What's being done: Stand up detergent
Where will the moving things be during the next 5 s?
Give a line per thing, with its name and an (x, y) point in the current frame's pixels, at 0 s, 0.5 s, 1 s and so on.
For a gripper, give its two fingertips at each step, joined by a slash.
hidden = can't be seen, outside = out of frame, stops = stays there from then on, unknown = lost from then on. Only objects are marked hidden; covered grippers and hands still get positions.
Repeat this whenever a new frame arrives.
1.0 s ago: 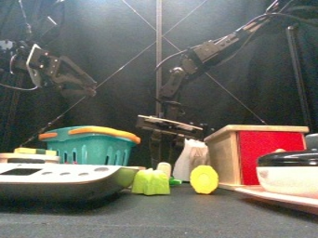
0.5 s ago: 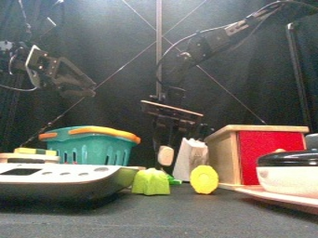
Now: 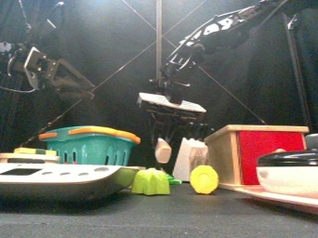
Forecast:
small white detergent bottle: (163, 151) (167, 153) (169, 165) (168, 164) (167, 163) (167, 164) (169, 166) (170, 167) (171, 168) (170, 170) (171, 171)
wooden box with red door: (256, 158) (256, 158) (259, 158) (264, 158) (268, 158) (270, 158) stops
beige paper bag: (191, 160) (191, 161) (194, 163) (194, 163) (194, 163) (194, 164) (195, 165) (195, 166) (195, 167) (194, 169) (195, 171)
right gripper: (156, 148)/(168, 149) (163, 149)/(175, 151) (165, 159)/(176, 159) (164, 158)/(175, 159) (162, 157)/(173, 158) (162, 158)/(173, 159) (163, 160)/(175, 160) (165, 161)/(177, 162) (165, 161)/(178, 162) (164, 163)/(178, 164) (163, 165)/(180, 166)

